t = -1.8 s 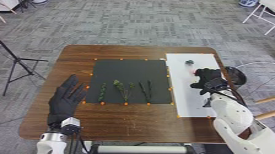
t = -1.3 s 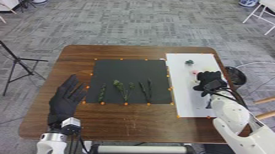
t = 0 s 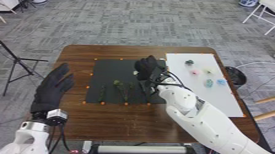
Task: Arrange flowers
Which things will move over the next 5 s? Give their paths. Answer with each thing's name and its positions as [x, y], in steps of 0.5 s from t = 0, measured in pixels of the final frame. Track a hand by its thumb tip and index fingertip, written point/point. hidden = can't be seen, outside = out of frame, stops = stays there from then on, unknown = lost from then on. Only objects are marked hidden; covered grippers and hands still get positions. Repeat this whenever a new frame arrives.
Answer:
white flower: [136, 73] [115, 86] [106, 87] hidden hidden [93, 102] [94, 102] [92, 101] stops
left hand: [48, 80]/[65, 64] [63, 65]/[82, 50] [75, 35]/[95, 18] [93, 27]/[113, 10] [99, 25]/[120, 7] [100, 24]/[121, 6] [93, 22]/[113, 3] [84, 26]/[102, 7] [73, 32]/[91, 13] stops
right hand: [138, 78]/[137, 68] [116, 90]/[113, 80] [108, 91]/[104, 81] [101, 92]/[98, 83] [95, 98]/[93, 89] [95, 102]/[92, 94] [95, 103]/[91, 95] [90, 108]/[91, 98] [84, 115]/[91, 103] [89, 108]/[92, 101] [92, 105]/[91, 100]

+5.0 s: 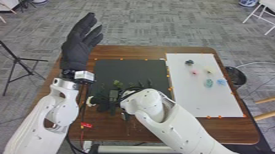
teal flower: [209, 83] [209, 83] [209, 83] [209, 83] [209, 83] hidden [209, 83] [209, 83] [209, 83] [205, 83] [202, 83]
left hand: [75, 33]/[92, 14] [75, 33]/[92, 14] [77, 32]/[94, 13] [78, 31]/[95, 13] [72, 33]/[88, 15] [66, 50]/[81, 33] [66, 69]/[79, 54] [65, 76]/[78, 62] [61, 80]/[75, 66] stops
right hand: [92, 105]/[91, 100] [90, 106]/[90, 100] [91, 105]/[92, 99] [91, 103]/[93, 95] [86, 108]/[89, 97] [130, 91]/[132, 78] [186, 73]/[193, 62] [201, 79]/[212, 71] [205, 86]/[216, 77] [204, 87]/[213, 78] [202, 88]/[209, 79]

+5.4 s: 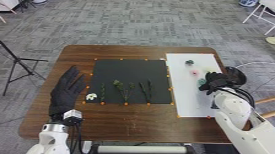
teal flower: [202, 83] [202, 82] hidden [155, 70] [122, 59] hidden hidden hidden hidden hidden hidden
left hand: [61, 80]/[75, 67] [61, 80]/[75, 67] [60, 77]/[74, 63] [62, 62]/[78, 47] [69, 41]/[89, 22] [78, 33]/[99, 13] [88, 33]/[108, 13] [93, 32]/[114, 11] [96, 31]/[117, 10] stops
right hand: [199, 89]/[206, 78] [196, 88]/[201, 79] [188, 84]/[188, 76] [155, 73]/[154, 64] [119, 66]/[117, 56] [107, 79]/[105, 71] [105, 79]/[103, 71] stops

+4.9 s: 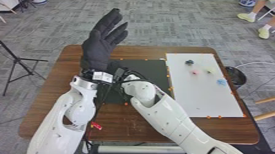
blue flower: [221, 82] [221, 82] [221, 82] [221, 82] [221, 82] [221, 82] [221, 82] [221, 82] [221, 82] hidden [216, 86]
left hand: [95, 31]/[117, 9] [92, 30]/[113, 9] [79, 34]/[100, 10] [81, 55]/[99, 37] [80, 63]/[96, 47] [79, 71]/[94, 57] [78, 73]/[92, 59] [77, 73]/[92, 59] [76, 73]/[90, 59] [73, 73]/[88, 59] [72, 72]/[87, 58]
right hand: [104, 78]/[102, 71] [102, 78]/[101, 69] [106, 76]/[104, 66] [145, 70]/[138, 55] [172, 69]/[170, 54] [199, 69]/[202, 53] [213, 76]/[218, 61] [221, 84]/[225, 73] [218, 85]/[220, 76] [206, 78]/[209, 68] [199, 64]/[209, 45]

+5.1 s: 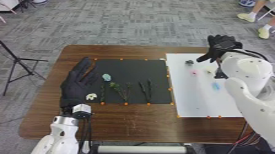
blue flower: [216, 86] hidden [215, 85] [208, 81] [206, 81] hidden [135, 64] hidden hidden [120, 85] [120, 85]
left hand: [72, 72]/[87, 58] [71, 72]/[85, 58] [70, 73]/[84, 58] [68, 73]/[83, 58] [68, 74]/[83, 58] [68, 73]/[83, 58] [63, 64]/[79, 46] [60, 45]/[79, 22] [62, 42]/[80, 20] [63, 43]/[81, 21] [64, 51]/[81, 30]
right hand: [198, 60]/[210, 39] [209, 90]/[217, 77] [216, 85]/[217, 77] [210, 82]/[213, 73] [202, 84]/[207, 75] [195, 80]/[197, 71] [147, 69]/[146, 59] [111, 78]/[108, 68] [111, 82]/[108, 72] [116, 83]/[113, 72] [142, 81]/[141, 70]

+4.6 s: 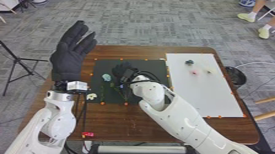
pink flower: [194, 73] [194, 73] [194, 73] [193, 73] [168, 71] [134, 76] [125, 81] [128, 82] [128, 79] [128, 84] [128, 84]
left hand: [63, 44]/[81, 21] [64, 52]/[81, 32] [66, 61]/[82, 43] [66, 65]/[81, 48] [62, 61]/[78, 44] [62, 45]/[80, 25] [64, 38]/[82, 17] [65, 41]/[83, 20] stops
right hand: [117, 83]/[113, 72] [148, 81]/[147, 69] [179, 78]/[181, 66] [191, 75]/[192, 65] [168, 72]/[167, 63] [137, 78]/[134, 68] [127, 83]/[124, 73] [130, 84]/[127, 73] [131, 82]/[128, 72] [130, 86]/[127, 75] [130, 83]/[128, 71]

